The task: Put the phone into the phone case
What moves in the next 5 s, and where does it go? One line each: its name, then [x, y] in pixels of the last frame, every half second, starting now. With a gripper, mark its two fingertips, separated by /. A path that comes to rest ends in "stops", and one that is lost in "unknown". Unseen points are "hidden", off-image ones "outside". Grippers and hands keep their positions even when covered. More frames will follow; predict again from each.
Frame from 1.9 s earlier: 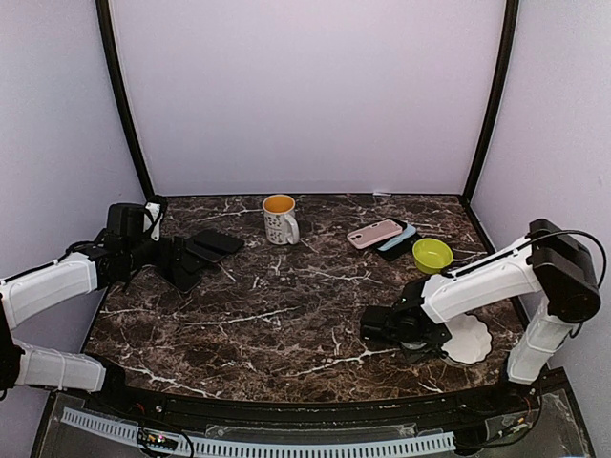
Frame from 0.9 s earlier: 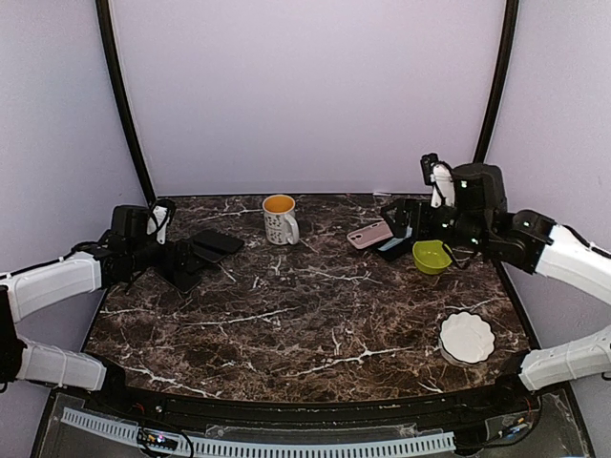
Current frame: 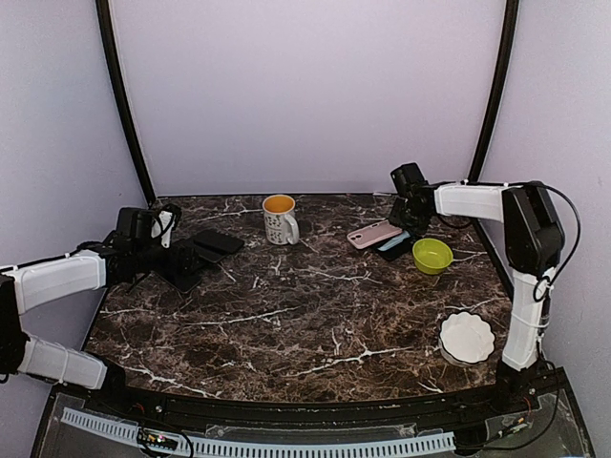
pink phone case: [374, 234] [374, 233] [374, 231] [344, 234] [312, 224] [294, 212] [288, 214] [284, 225] [284, 243] [286, 251] [287, 249]
robot's left gripper: [166, 247]/[197, 256] [170, 248]/[200, 256] [172, 248]/[202, 257] [173, 245]/[201, 254] [214, 231]/[234, 231] [252, 235]/[268, 226] [270, 223]/[272, 222] [259, 218]/[262, 219] [256, 240]/[258, 243] [259, 245]/[261, 248] [261, 242]/[263, 246]
robot's right gripper: [398, 219]/[411, 225] [396, 228]/[405, 231] [403, 227]/[404, 227] [375, 207]/[375, 207] [353, 211]/[353, 211] [331, 203]/[331, 203] [324, 197]/[324, 197] [321, 235]/[350, 203] [303, 238]/[309, 205] [289, 242]/[291, 227] [286, 247]/[287, 236]

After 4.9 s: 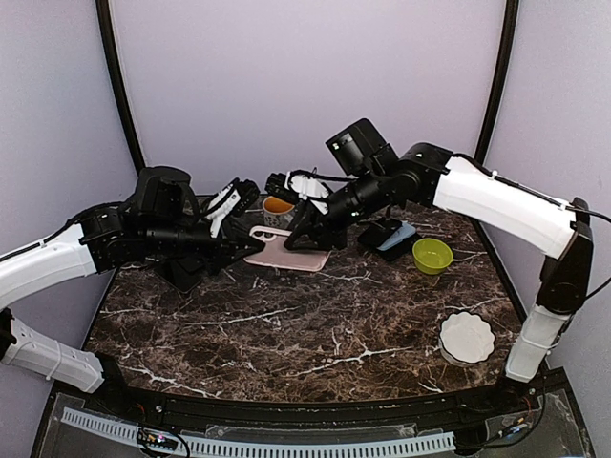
pink phone case: [287, 249] [288, 251] [312, 293] [315, 316] [316, 323] stops
black phone: hidden hidden [218, 241] [218, 241] [218, 241] [218, 241] [218, 241] [218, 241] [219, 242] [229, 258] [232, 281]
robot's left gripper: [261, 243]/[263, 246] [243, 224]/[264, 250] [201, 220]/[233, 240] [202, 238]/[233, 259] [203, 240]/[233, 260] [202, 228]/[228, 231] [204, 203]/[230, 199] [197, 225]/[222, 223] [203, 230]/[221, 229] [215, 244]/[233, 248] [222, 258]/[240, 266]
robot's right gripper: [286, 247]/[288, 234] [288, 241]/[289, 240] [317, 286]/[319, 286] [320, 313]/[330, 318] [336, 307]/[356, 313] [334, 277]/[357, 278] [346, 281]/[368, 278] [346, 286]/[368, 281] stops

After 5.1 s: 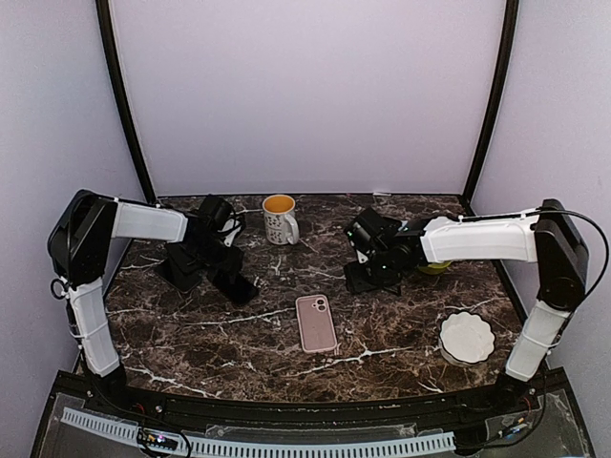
black phone: [232, 284] [227, 290] [227, 290] [227, 290] [228, 290] [229, 291] [233, 293] [241, 294] [245, 293] stops
robot's left gripper: [223, 261]/[240, 269] [223, 277]/[241, 284] [202, 275]/[235, 271] [199, 286]/[233, 274] [212, 287]/[245, 275] [212, 290]/[243, 282] [218, 294]/[244, 293] [226, 300]/[251, 306] [233, 259]/[256, 264] [224, 271]/[244, 273] [225, 293]/[243, 293]
robot's right gripper: [348, 286]/[369, 281] [350, 287]/[372, 281] [354, 289]/[376, 283] [354, 289]/[377, 283] [355, 290]/[378, 284] [358, 291]/[381, 284] [362, 289]/[385, 281] [366, 285]/[390, 277] [367, 284]/[391, 276] [371, 287]/[394, 278] [372, 287]/[396, 279]

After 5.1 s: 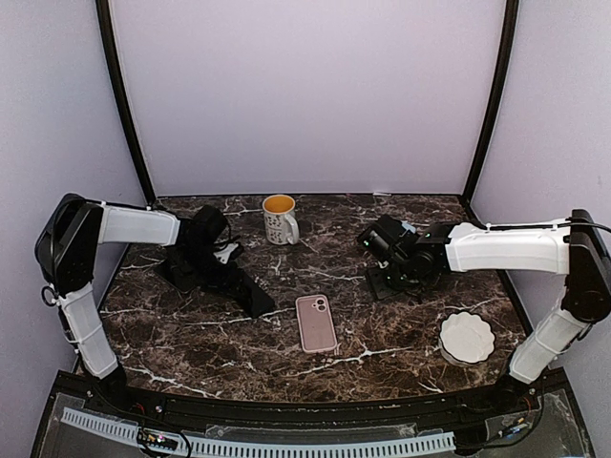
pink phone case: [316, 323] [316, 323] [316, 323] [318, 324] [329, 327] stops
black phone: [249, 294] [249, 294] [249, 294] [254, 297] [283, 312] [285, 314] [285, 314] [285, 314] [282, 316] [277, 320] [274, 338]
robot's left gripper: [228, 296]/[246, 297] [238, 286]/[256, 294] [224, 266]/[230, 268] [232, 285]/[233, 285] [248, 333]/[252, 336] [263, 287]/[272, 320] [277, 290]/[273, 320] [279, 300]/[273, 332] [271, 307]/[275, 333] [261, 316]/[282, 334] [256, 336]/[280, 352]
robot's right gripper: [372, 287]/[396, 279] [373, 288]/[397, 279] [375, 290]/[399, 282] [376, 291]/[400, 282] [378, 292]/[402, 284] [373, 294]/[405, 282] [372, 294]/[407, 281] [372, 295]/[408, 282] [373, 294]/[409, 281] [369, 294]/[405, 283] [356, 304]/[393, 295]

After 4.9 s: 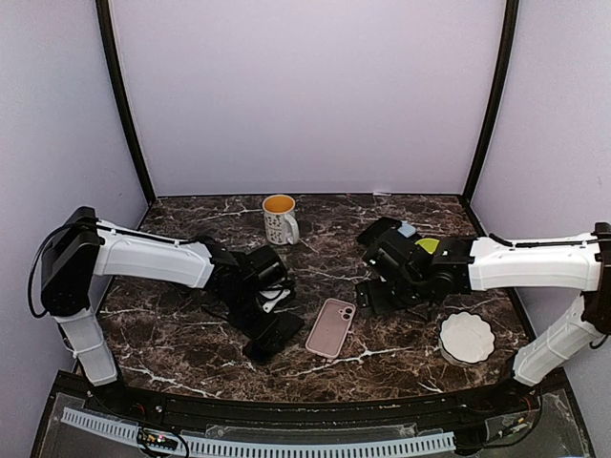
black phone: [274, 338] [273, 343] [273, 343] [273, 343] [279, 348] [295, 354] stops
robot's left gripper: [258, 335]/[281, 350] [253, 335]/[277, 351] [220, 328]/[238, 340] [224, 340]/[238, 353] [247, 356]/[259, 370] [272, 350]/[287, 366] [202, 236]/[238, 242] [201, 254]/[234, 255] [198, 252]/[231, 250] stops
robot's right gripper: [358, 302]/[395, 293] [345, 311]/[377, 303] [340, 325]/[362, 318] [342, 326]/[364, 318] [351, 317]/[372, 307] [354, 305]/[377, 293] [270, 315]/[310, 297] [257, 344]/[294, 325] [264, 353]/[300, 333] [267, 346]/[303, 324] [279, 357]/[309, 338]

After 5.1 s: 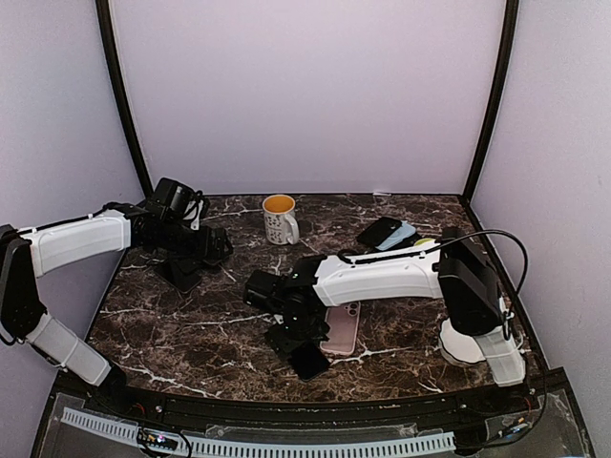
pink phone case: [340, 325] [340, 325] [340, 325] [340, 325] [340, 326] [337, 330] [328, 337] stops
black phone: [301, 352] [287, 347] [315, 303] [337, 311] [341, 321] [338, 329] [328, 336] stops
robot's left gripper: [200, 252]/[232, 250] [200, 253]/[232, 250] [200, 253]/[232, 250] [199, 254]/[232, 251] [200, 254]/[232, 252] [200, 254]/[232, 252] [199, 253]/[232, 252] [200, 253]/[232, 252] [230, 257]/[257, 267] [281, 324]/[294, 330] [299, 339]/[314, 345]
robot's right gripper: [282, 355]/[308, 339] [270, 344]/[297, 331] [302, 281]/[335, 284] [323, 293]/[354, 297] [331, 308]/[361, 311] [325, 319]/[355, 320] [309, 332]/[338, 327] [308, 336]/[347, 331] [308, 326]/[341, 322] [330, 337]/[345, 336] [335, 340]/[345, 339]

